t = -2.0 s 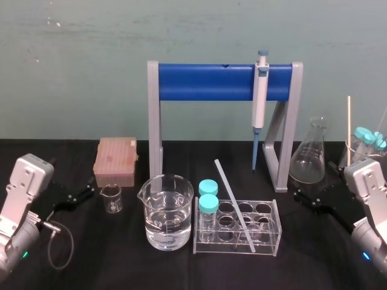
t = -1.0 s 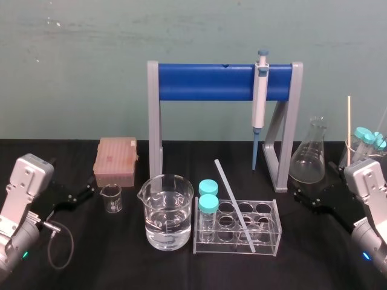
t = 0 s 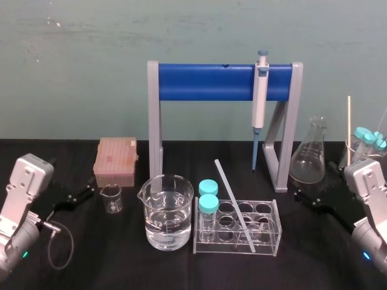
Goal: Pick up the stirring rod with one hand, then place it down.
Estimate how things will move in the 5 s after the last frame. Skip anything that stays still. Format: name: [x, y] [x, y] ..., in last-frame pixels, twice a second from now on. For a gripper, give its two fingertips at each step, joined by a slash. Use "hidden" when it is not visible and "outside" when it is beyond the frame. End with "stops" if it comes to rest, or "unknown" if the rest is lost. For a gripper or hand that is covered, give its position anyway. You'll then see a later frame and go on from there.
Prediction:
white stirring rod: [235, 206] [235, 206] [235, 206] [235, 206] [235, 206] [235, 206] [235, 206] [237, 197] [251, 153] [265, 124] [278, 117]
robot's right gripper: [294, 181]/[327, 164] [263, 164]/[292, 149] [218, 184]/[240, 163] [201, 183]/[224, 163] [198, 185]/[221, 164] [202, 181]/[217, 167] [209, 176]/[213, 172] [212, 171]/[214, 169] [230, 132]/[232, 130] [268, 79]/[271, 77] [276, 80]/[279, 78]

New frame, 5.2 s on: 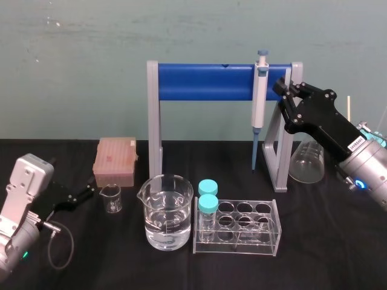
white stirring rod: [284, 114] [282, 115] [281, 115] [281, 116] [281, 116] [281, 117] [275, 126] [255, 152] [247, 173] [246, 184] [245, 193]
robot's right gripper: [276, 81]/[279, 79] [274, 82]/[277, 80] [273, 82]/[276, 80] [272, 82]/[275, 80] [273, 83]/[276, 81] [272, 84]/[275, 82] [273, 85]/[276, 83] [245, 115]/[247, 112] [236, 139]/[239, 137] [232, 150]/[234, 148] [232, 161]/[234, 158]

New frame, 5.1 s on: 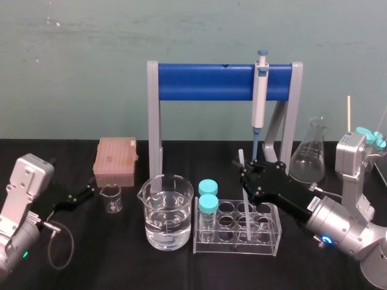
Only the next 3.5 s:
white stirring rod: [245, 195] [243, 198] [241, 201] [240, 203] [238, 204] [236, 205] stops
robot's right gripper: [232, 162]/[234, 160] [229, 162]/[232, 160] [227, 167]/[230, 165] [226, 170]/[229, 168] [219, 172]/[231, 162] [216, 177]/[239, 157] [287, 165]/[320, 153] [291, 176]/[324, 165]

